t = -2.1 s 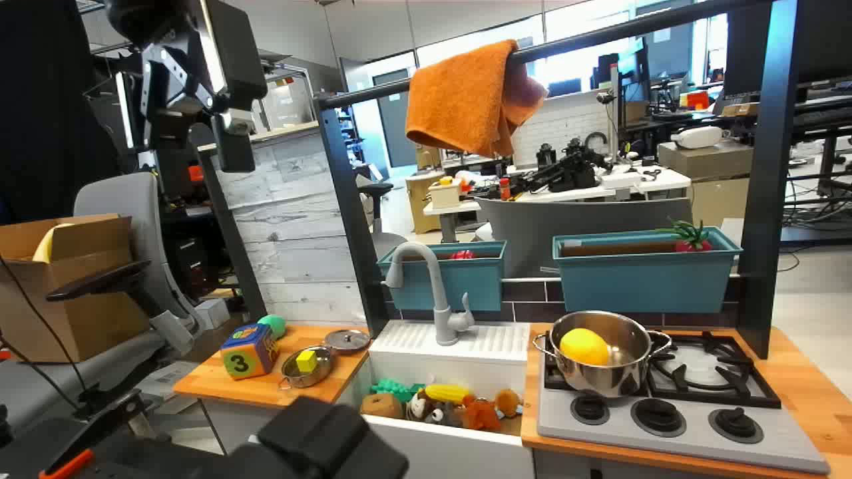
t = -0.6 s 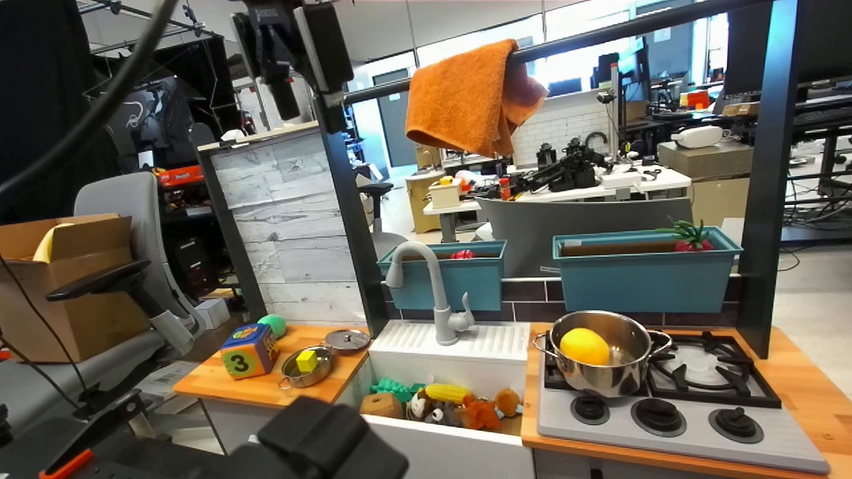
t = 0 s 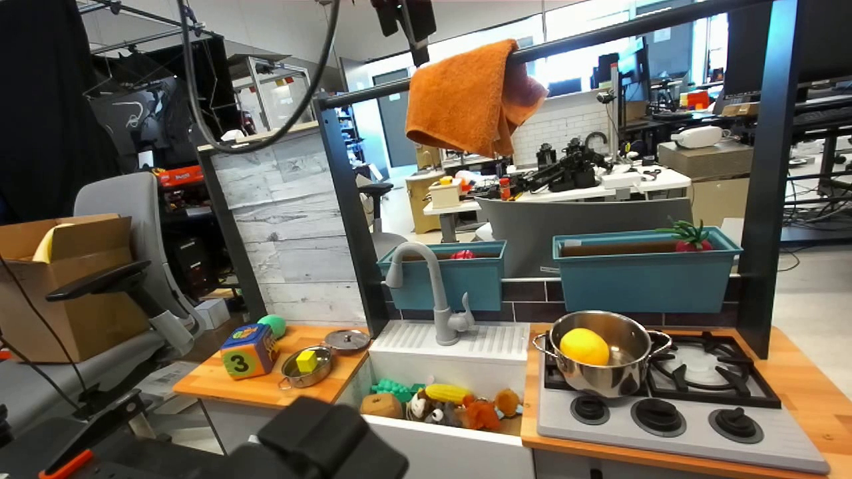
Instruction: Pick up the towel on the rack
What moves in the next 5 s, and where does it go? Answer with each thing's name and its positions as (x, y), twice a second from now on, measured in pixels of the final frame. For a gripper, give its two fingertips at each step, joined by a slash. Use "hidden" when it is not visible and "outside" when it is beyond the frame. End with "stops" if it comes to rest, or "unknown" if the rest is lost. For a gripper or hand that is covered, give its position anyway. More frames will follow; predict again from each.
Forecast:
orange towel: (469, 101) (469, 101) (469, 99) (464, 95) (459, 92) (454, 90) (457, 93) (463, 99) (459, 103) (447, 110) (448, 110)
gripper: (420, 64)/(392, 36) (471, 60)/(451, 28) (483, 82)/(473, 60) (472, 82)/(467, 70) (466, 77)/(460, 65) (464, 75)/(457, 63) (466, 78)/(460, 66) (471, 88)/(466, 76) (469, 89)/(464, 79) (458, 104)/(447, 82) (444, 79)/(425, 55)

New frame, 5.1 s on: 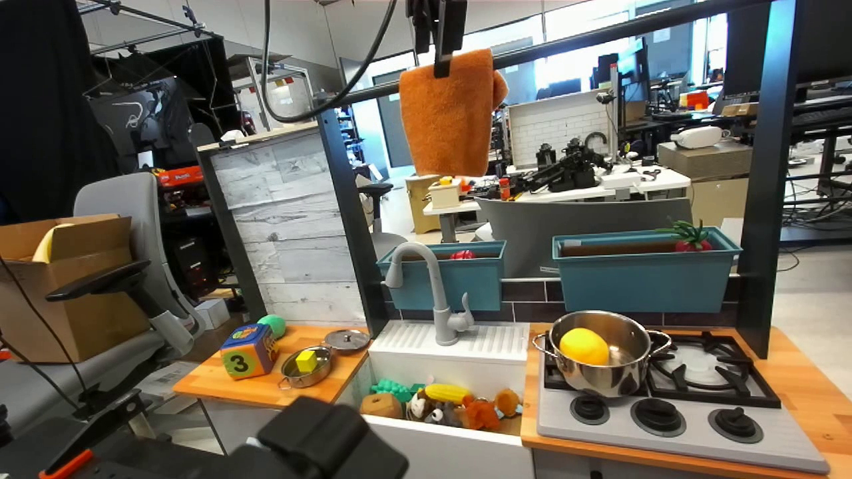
orange towel: (449, 110) (449, 110) (449, 110) (449, 110) (452, 110) (449, 113) (442, 118) (445, 129) (453, 263) (465, 390) (465, 390)
gripper: (441, 76)/(422, 54) (433, 85)/(414, 61) (455, 57)/(431, 25) (463, 73)/(443, 41) (470, 84)/(460, 65) (468, 81)/(460, 67) (464, 92)/(446, 65) (454, 95)/(442, 80) (449, 129)/(434, 113) (440, 148)/(417, 123) (440, 148)/(417, 123)

